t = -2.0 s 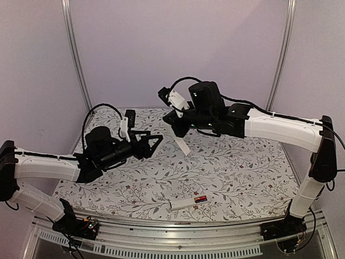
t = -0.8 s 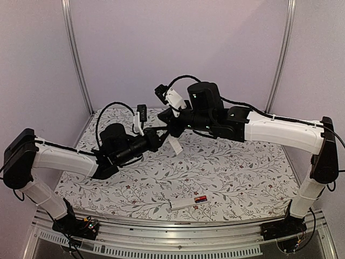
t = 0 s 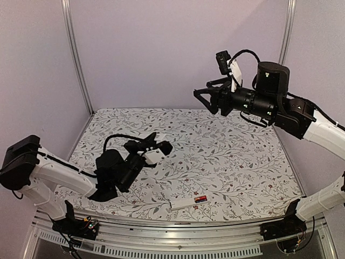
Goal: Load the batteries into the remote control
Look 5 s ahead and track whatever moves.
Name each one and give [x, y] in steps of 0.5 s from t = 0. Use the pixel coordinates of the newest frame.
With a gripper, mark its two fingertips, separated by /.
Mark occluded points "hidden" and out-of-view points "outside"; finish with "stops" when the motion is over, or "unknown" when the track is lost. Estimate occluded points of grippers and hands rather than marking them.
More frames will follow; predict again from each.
white battery cover: [155, 140] [158, 151] [158, 151] [158, 151] [158, 151] [159, 150] [169, 148] [178, 154] [180, 162] [179, 158] [175, 157]
robot's left gripper: [156, 134]/[156, 134] [165, 153]/[165, 153] [166, 153]/[166, 153] [165, 153]/[165, 153] [165, 153]/[165, 153] [164, 151]/[164, 152] [162, 147]/[159, 157] [133, 117]/[149, 134] [148, 134]/[155, 147] [163, 148]/[164, 156] [167, 151]/[168, 155]
robot's right gripper: [194, 94]/[206, 86] [188, 117]/[199, 108] [167, 155]/[177, 142] [166, 164]/[175, 154] [166, 167]/[173, 158] [166, 164]/[170, 159] [178, 161]/[182, 155] [194, 163]/[195, 156] [198, 167]/[197, 159] [196, 157]/[194, 150] [191, 153]/[189, 145]

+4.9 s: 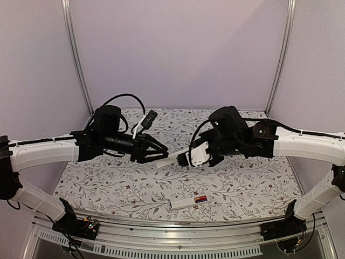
white battery cover: [176, 157] [173, 155] [172, 154] [165, 130] [158, 106] [156, 95] [157, 98] [171, 108] [194, 159] [194, 185] [193, 187]
robot's left gripper: [167, 150]/[167, 155] [168, 156]/[169, 160] [169, 158]/[169, 159] [160, 137]/[160, 137] [154, 110]/[154, 110] [154, 110]/[154, 110] [157, 112]/[157, 112] [145, 108]/[163, 118] [134, 128]/[148, 138] [152, 162]/[157, 179] [150, 182]/[151, 201]
robot's right gripper: [192, 154]/[190, 147] [190, 151]/[187, 144] [189, 150]/[186, 143] [186, 135]/[190, 107] [169, 96]/[185, 95] [153, 96]/[166, 96] [153, 98]/[158, 98] [166, 100]/[171, 98] [189, 166]/[190, 160] [193, 192]/[191, 186] [193, 193]/[191, 186]

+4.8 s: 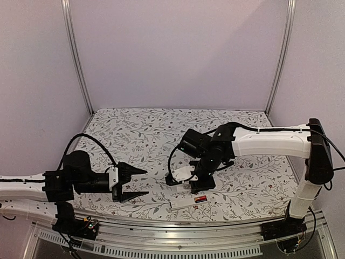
white battery cover: [194, 187] [192, 187] [189, 189] [188, 191] [188, 192] [189, 193] [190, 195] [191, 197] stops
robot's left gripper: [147, 174]/[149, 193] [161, 190]/[158, 204] [170, 188]/[167, 198] [173, 190]/[172, 193] [173, 191]/[173, 191] [172, 191]/[172, 191] [174, 198]/[174, 198] [175, 200]/[175, 200] stops
robot's right gripper: [193, 192]/[191, 186] [192, 193]/[190, 186] [189, 196]/[186, 189] [186, 197]/[183, 190] [186, 199]/[182, 184] [196, 171]/[201, 151] [215, 167]/[228, 168] [211, 175]/[222, 177] [206, 167]/[209, 149] [197, 199]/[194, 180] [198, 207]/[194, 194]

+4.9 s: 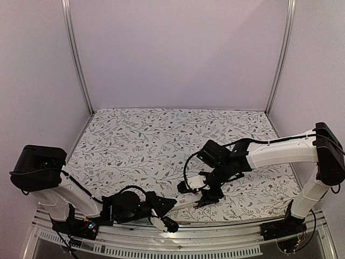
white battery cover: [192, 199] [191, 199] [190, 198] [189, 197] [188, 196] [185, 193] [185, 193] [185, 193] [185, 193] [184, 193] [186, 189]
robot's left gripper: [176, 202]/[176, 202] [175, 202]/[175, 202] [175, 202]/[175, 202] [175, 201]/[174, 206] [176, 202]/[174, 207] [187, 188]/[188, 203] [188, 167]/[201, 179] [182, 182]/[193, 191] [182, 187]/[191, 194] [186, 189]/[190, 193] [185, 186]/[189, 190]
robot's right gripper: [198, 207]/[194, 193] [192, 203]/[188, 192] [190, 203]/[188, 195] [191, 200]/[190, 196] [192, 199]/[191, 194] [198, 171]/[200, 162] [208, 159]/[217, 154] [217, 163]/[226, 159] [219, 162]/[229, 158] [222, 161]/[232, 156] [223, 159]/[232, 154]

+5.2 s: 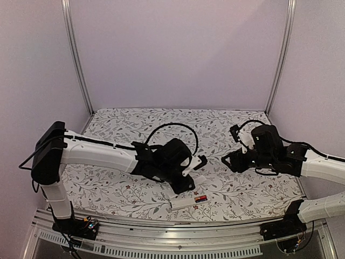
white battery cover: [187, 187] [191, 197] [192, 197] [192, 198] [192, 199] [192, 199] [192, 199] stops
robot's left gripper: [190, 184]/[194, 189] [195, 195]/[197, 200] [196, 195]/[198, 201] [195, 197]/[197, 202] [195, 197]/[196, 203] [195, 197]/[196, 202] [194, 197]/[196, 203] [192, 197]/[195, 205] [190, 193]/[195, 207] [177, 192]/[181, 209] [160, 196]/[163, 212]
robot's right gripper: [222, 159]/[232, 155] [218, 172]/[226, 171] [214, 179]/[221, 179] [211, 188]/[217, 188] [209, 192]/[214, 193] [207, 196]/[212, 196] [205, 197]/[210, 197] [204, 196]/[208, 197] [204, 197]/[209, 197] [201, 188]/[210, 188] [219, 188]/[222, 188]

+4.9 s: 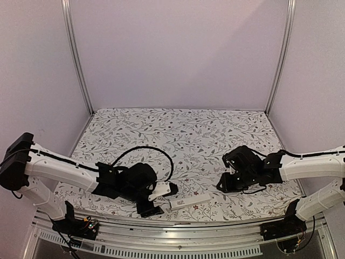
robot's left gripper: [159, 196]/[163, 213] [164, 201]/[165, 210] [168, 205]/[169, 209] [168, 206]/[168, 209] [168, 206]/[168, 209] [167, 191]/[169, 210] [171, 198]/[171, 215] [175, 200]/[176, 213] [174, 203]/[175, 211] stops
robot's right gripper: [217, 187]/[222, 187] [215, 192]/[215, 192] [209, 195]/[209, 195] [207, 196]/[207, 196] [213, 194]/[215, 194] [212, 185]/[227, 184] [207, 193]/[217, 193] [207, 198]/[212, 198] [204, 198]/[207, 198] [199, 198]/[204, 197] [200, 197]/[212, 196]

